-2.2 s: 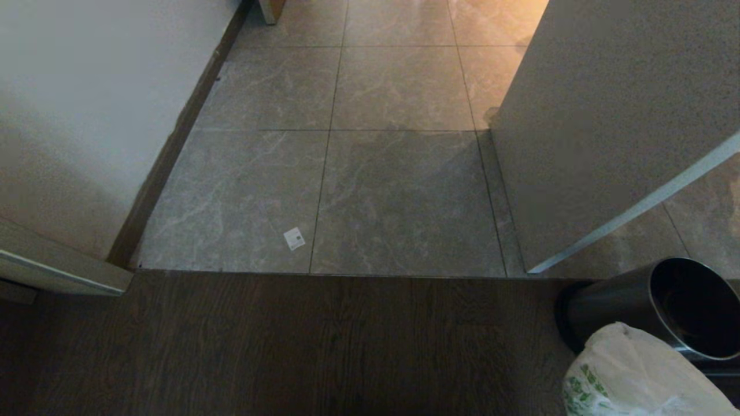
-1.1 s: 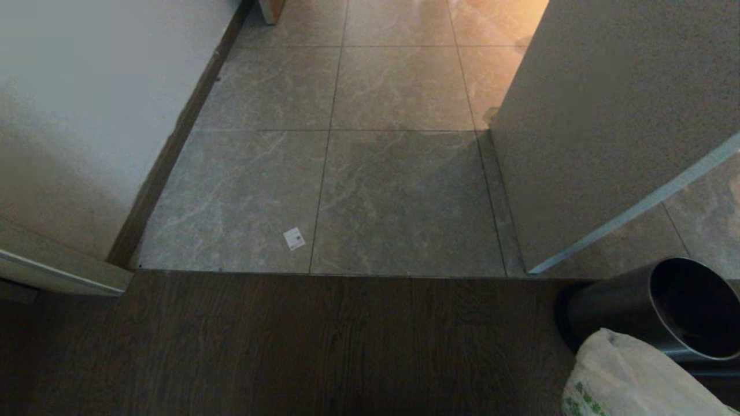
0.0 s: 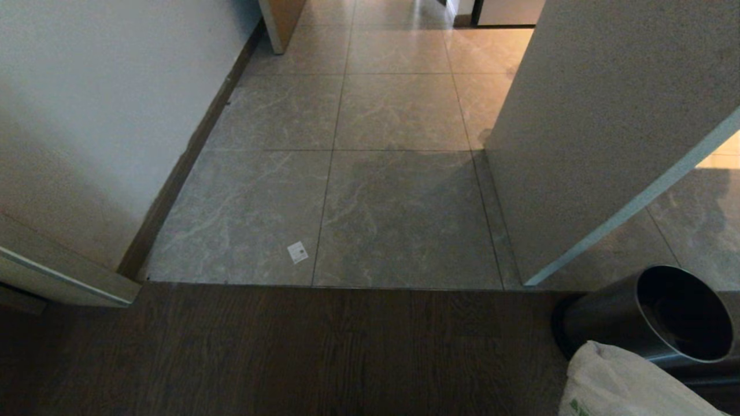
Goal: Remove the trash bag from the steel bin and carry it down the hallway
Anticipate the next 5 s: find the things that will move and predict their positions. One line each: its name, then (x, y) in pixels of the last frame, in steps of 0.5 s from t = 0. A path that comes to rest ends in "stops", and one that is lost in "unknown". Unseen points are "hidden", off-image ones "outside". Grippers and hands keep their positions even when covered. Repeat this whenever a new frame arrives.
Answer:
white plastic trash bag: (630, 388) (585, 402) (621, 401) (591, 409) stops

